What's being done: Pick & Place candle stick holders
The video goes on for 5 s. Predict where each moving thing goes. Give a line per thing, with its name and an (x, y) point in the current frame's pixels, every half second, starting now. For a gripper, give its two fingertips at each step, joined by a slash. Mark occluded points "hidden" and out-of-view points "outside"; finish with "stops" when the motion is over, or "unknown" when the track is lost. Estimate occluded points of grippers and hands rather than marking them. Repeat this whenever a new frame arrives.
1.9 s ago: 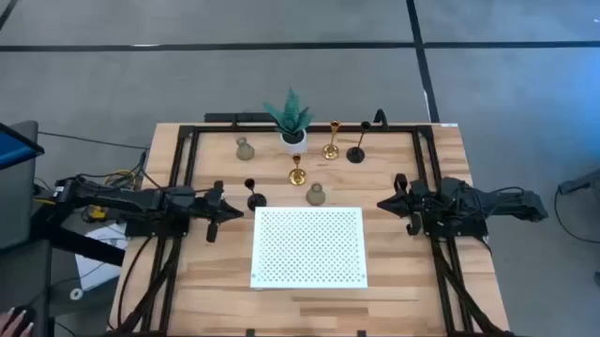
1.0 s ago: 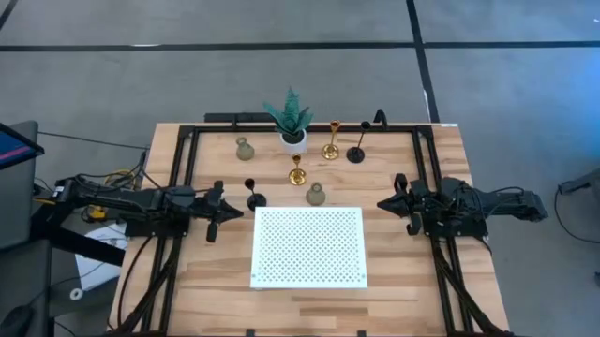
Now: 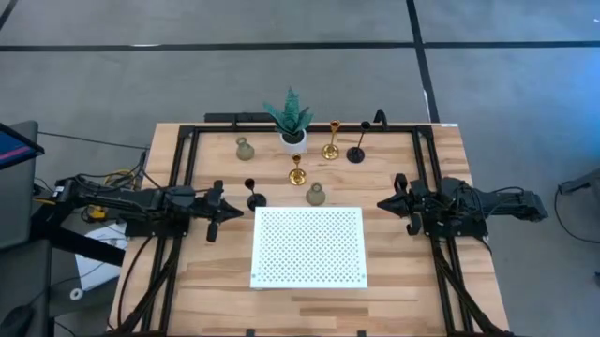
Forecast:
left gripper: (244, 213)/(244, 214) (244, 213)/(244, 213) (245, 212)/(245, 213) (244, 204)/(244, 205) (243, 202)/(243, 203) (242, 194)/(242, 195) (242, 179)/(242, 181) (235, 167)/(235, 168) (223, 161)/(223, 163) stops
right gripper: (377, 204)/(377, 205) (377, 203)/(377, 204) (377, 202)/(377, 203) (377, 202)/(377, 203) (377, 202)/(377, 203) (379, 198)/(379, 199) (385, 188)/(385, 190) (389, 179)/(389, 181) (391, 169)/(391, 171) (390, 159)/(390, 161) (380, 152)/(380, 154)

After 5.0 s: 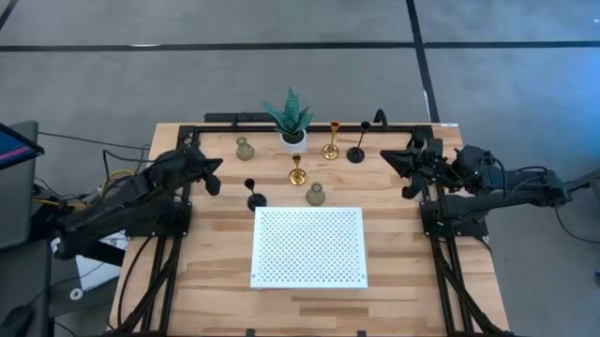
left gripper: (223, 159)/(223, 160) (231, 155)/(231, 157) (235, 159)/(235, 160) (233, 158)/(234, 160) (231, 157)/(236, 161) (233, 151)/(242, 160) (240, 143)/(251, 154) (234, 135)/(248, 143) (239, 132)/(253, 141) stops

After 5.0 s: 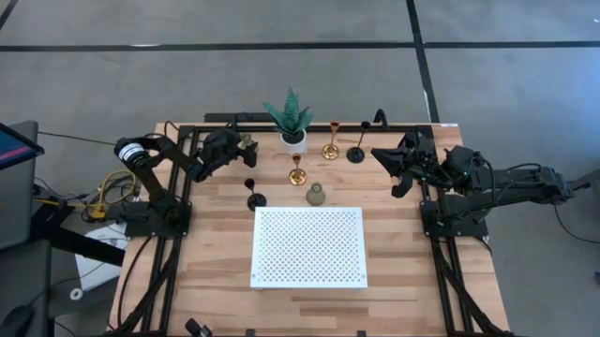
green glass candle holder: (249, 146) (250, 146) (251, 146) (243, 138) (243, 137) (252, 142) (263, 172) (274, 202) (275, 216) (276, 229) (277, 244)
left gripper: (242, 135)/(258, 142) (244, 137)/(255, 140) (244, 137)/(255, 140) (234, 130)/(244, 133) (235, 128)/(246, 131) (243, 133)/(256, 139) (256, 164)/(269, 171) (266, 193)/(281, 204) (269, 208)/(282, 218) (270, 221)/(282, 230) (271, 236)/(283, 244)

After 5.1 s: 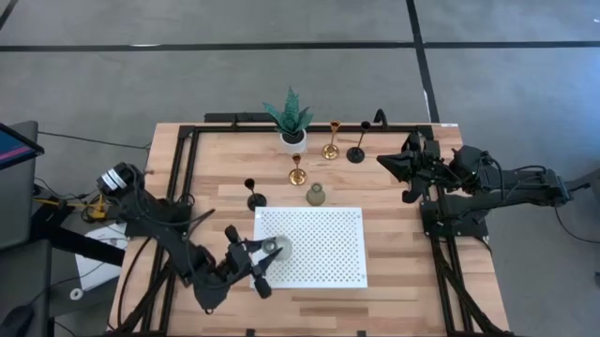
green glass candle holder: (277, 248) (278, 255) (281, 261) (285, 259) stops
left gripper: (271, 240)/(283, 247) (274, 246)/(284, 255) (276, 252)/(286, 261) (283, 249)/(292, 259) (288, 248)/(296, 258) (290, 245)/(295, 261) (285, 240)/(289, 261) (273, 249)/(275, 260) (261, 258)/(261, 259) (256, 263)/(256, 265) (255, 262)/(255, 264)
right gripper: (377, 156)/(377, 158) (376, 158)/(376, 160) (376, 160)/(376, 162) (376, 160)/(376, 162) (376, 160)/(376, 162) (375, 165)/(375, 167) (375, 165)/(375, 167) (359, 191)/(359, 192) (343, 216)/(343, 218) (313, 251)/(313, 253) (306, 257)/(306, 259)

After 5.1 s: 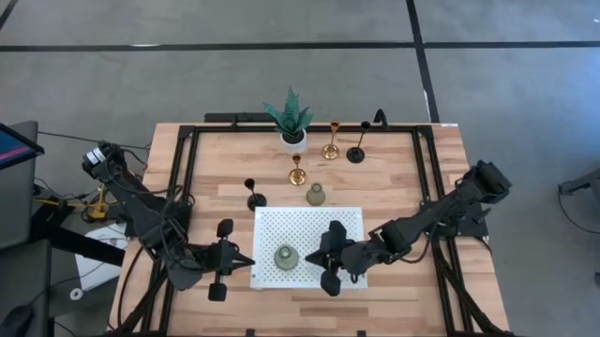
left gripper: (255, 262)/(255, 263) (262, 264)/(262, 265) (269, 265)/(269, 267) (275, 265)/(275, 267) (277, 254)/(277, 261) (280, 245)/(280, 258) (287, 237)/(288, 258) (293, 239)/(293, 261) (293, 245)/(295, 261) (286, 250)/(290, 267) (282, 252)/(286, 269)

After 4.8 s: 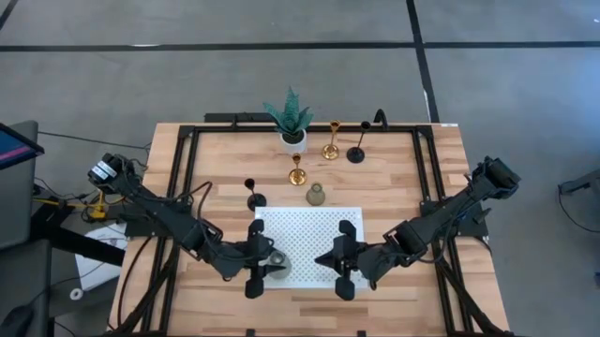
left gripper: (282, 252)/(286, 268) (283, 252)/(286, 270) (283, 253)/(285, 272) (283, 251)/(285, 274) (284, 250)/(284, 277) (284, 248)/(284, 279) (280, 241)/(278, 272) (266, 228)/(262, 257) (254, 217)/(250, 235) (242, 198)/(242, 201) (235, 188)/(235, 189)
right gripper: (314, 259)/(314, 261) (314, 259)/(314, 261) (314, 259)/(314, 261) (314, 259)/(314, 261) (314, 259)/(314, 261) (314, 259)/(314, 261) (314, 259)/(314, 261) (317, 255)/(317, 256) (332, 231)/(332, 233) (357, 207)/(357, 209) (378, 187)/(378, 189)

